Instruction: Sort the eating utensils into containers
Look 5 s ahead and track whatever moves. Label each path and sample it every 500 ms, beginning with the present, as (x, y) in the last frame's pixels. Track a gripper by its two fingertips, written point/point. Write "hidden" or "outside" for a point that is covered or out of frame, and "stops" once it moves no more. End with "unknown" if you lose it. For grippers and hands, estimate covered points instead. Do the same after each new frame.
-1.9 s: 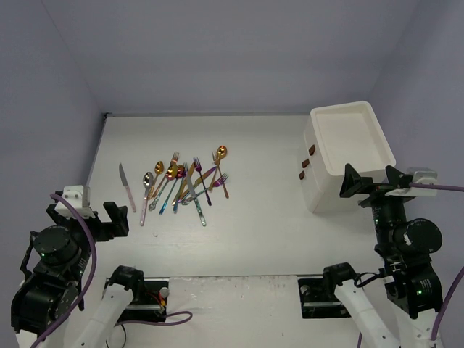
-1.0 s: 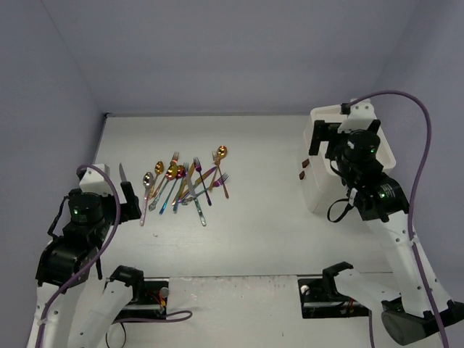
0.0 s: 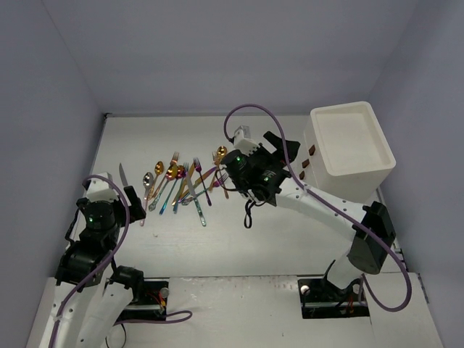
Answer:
white top drawer with brown handle: (345, 147) (345, 147) (345, 147) (345, 147) (345, 147) (345, 147) (340, 148) (318, 149) (312, 150) stops
robot's right gripper: (281, 155)/(298, 144) (294, 157)/(303, 147) (301, 160)/(308, 150) (304, 154)/(311, 144) (308, 152)/(313, 144) (311, 151)/(314, 146) (311, 148)/(311, 148) (279, 149)/(279, 149) (260, 156)/(267, 147) (220, 156)/(242, 145) (205, 173)/(215, 169)

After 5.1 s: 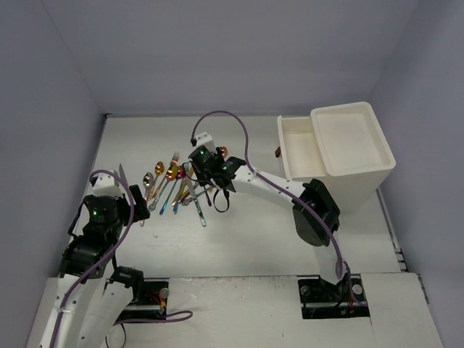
dark purple fork: (202, 181) (202, 181) (202, 180) (202, 180) (199, 166) (231, 157) (266, 148) (300, 138) (302, 150) stops
iridescent fork with ornate handle: (206, 189) (206, 189) (206, 189) (205, 189) (199, 187) (200, 193) (200, 200) (200, 207) stops
silver knife with green handle: (196, 200) (196, 200) (196, 200) (196, 200) (183, 211) stops
robot's right gripper: (206, 175)/(217, 171) (202, 179)/(208, 176) (203, 186)/(208, 184) (206, 183)/(206, 183) (200, 163)/(200, 163) (203, 151)/(203, 151) (277, 113)/(277, 113) (301, 142)/(301, 142) (292, 143)/(308, 142) (234, 155)/(248, 151) (224, 172)/(233, 169)

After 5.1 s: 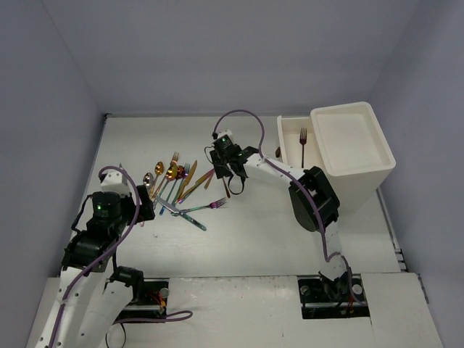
copper fork: (222, 174) (222, 174) (223, 175) (232, 182) (226, 189) (233, 187) (240, 177) (257, 166) (288, 145) (292, 146) (290, 152)
gold spoon: (217, 165) (216, 165) (217, 166) (221, 173) (205, 183) (208, 179) (212, 180) (214, 184) stops
robot's left gripper: (125, 205)/(151, 201) (125, 205)/(151, 201) (125, 205)/(151, 201) (125, 205)/(151, 201) (125, 205)/(151, 201) (125, 205)/(151, 201) (125, 205)/(151, 201) (125, 205)/(151, 201) (125, 205)/(151, 201) (126, 205)/(152, 201) (147, 199)/(169, 203)
robot's right gripper: (222, 173)/(231, 170) (219, 175)/(225, 173) (222, 173)/(222, 173) (233, 179)/(233, 179) (227, 186)/(227, 186) (239, 186)/(239, 186) (236, 176)/(236, 176) (244, 154)/(244, 154) (292, 122)/(292, 122) (297, 143)/(299, 142) (297, 135)/(310, 134)

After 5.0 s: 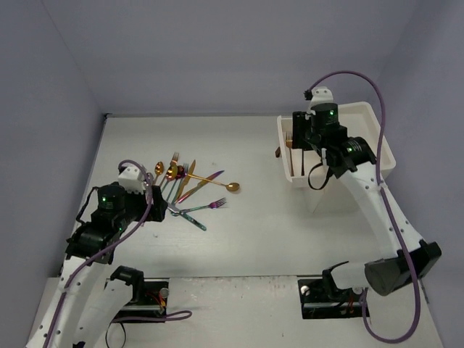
iridescent fork with ornate handle: (200, 207) (200, 207) (200, 207) (201, 208) (202, 203) (199, 162) (208, 141) (213, 135) (216, 137) (223, 140) (272, 137)
robot's left gripper: (144, 200)/(167, 203) (191, 194)/(203, 206) (204, 199)/(211, 209) (202, 207)/(205, 212) (205, 205)/(205, 205) (206, 157)/(206, 157) (209, 139)/(209, 139) (214, 132)/(214, 132) (218, 139)/(218, 139) (211, 148)/(220, 143) (149, 154)/(171, 151)
robot's right gripper: (296, 136)/(309, 135) (304, 149)/(318, 147) (299, 165)/(314, 162) (300, 168)/(316, 165) (301, 168)/(317, 165) (297, 170)/(315, 166) (269, 163)/(285, 159) (224, 169)/(240, 162) (223, 162)/(230, 159) (230, 159)/(230, 159) (278, 148)/(278, 148)

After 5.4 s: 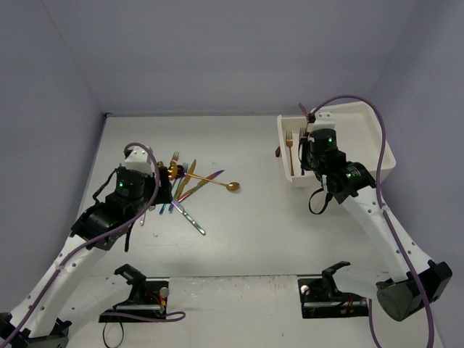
iridescent fork with ornate handle: (307, 135) (305, 141) (304, 146) (302, 152) stops
iridescent fork with blue handle: (180, 187) (180, 187) (180, 187) (180, 187) (179, 187) (177, 186) (179, 187) (185, 160) (187, 141) (199, 151) (204, 156)
robot's left gripper: (147, 184)/(169, 184) (152, 190)/(174, 192) (168, 178)/(176, 179) (178, 181)/(183, 182) (177, 184)/(181, 185) (178, 182)/(180, 182) (183, 182)/(183, 182) (187, 159)/(187, 159) (183, 131)/(183, 131) (199, 143)/(199, 143) (202, 149)/(202, 149)
robot's right gripper: (306, 154)/(306, 154) (297, 161)/(308, 160) (296, 154)/(311, 153) (296, 158)/(312, 156) (296, 161)/(312, 158) (297, 162)/(313, 159) (296, 163)/(313, 160) (291, 164)/(308, 160) (239, 175)/(254, 167) (199, 180)/(214, 169) (202, 174)/(206, 171)

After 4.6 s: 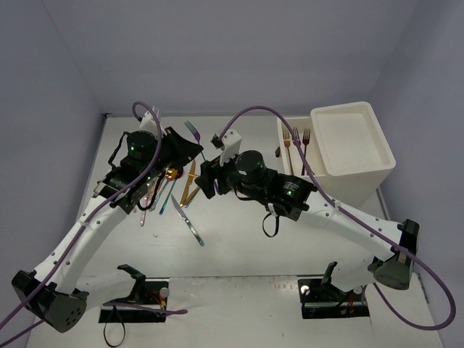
iridescent fork with blue handle: (202, 154) (205, 156) (209, 161) (288, 132) (302, 141) (301, 147) (299, 152) stops
robot's left gripper: (200, 147)/(200, 147) (202, 150)/(202, 150) (186, 159)/(202, 155) (142, 176)/(163, 175) (141, 195)/(162, 198) (144, 195)/(165, 197) (157, 180)/(167, 181) (160, 182)/(165, 183) (157, 181)/(161, 181) (160, 181)/(163, 181) (163, 180)/(166, 181)
robot's right gripper: (198, 179)/(213, 169) (204, 172)/(205, 171) (213, 174)/(213, 174) (283, 144)/(283, 144) (303, 149)/(303, 149) (292, 151)/(306, 150) (303, 147)/(320, 146) (296, 159)/(314, 157) stops

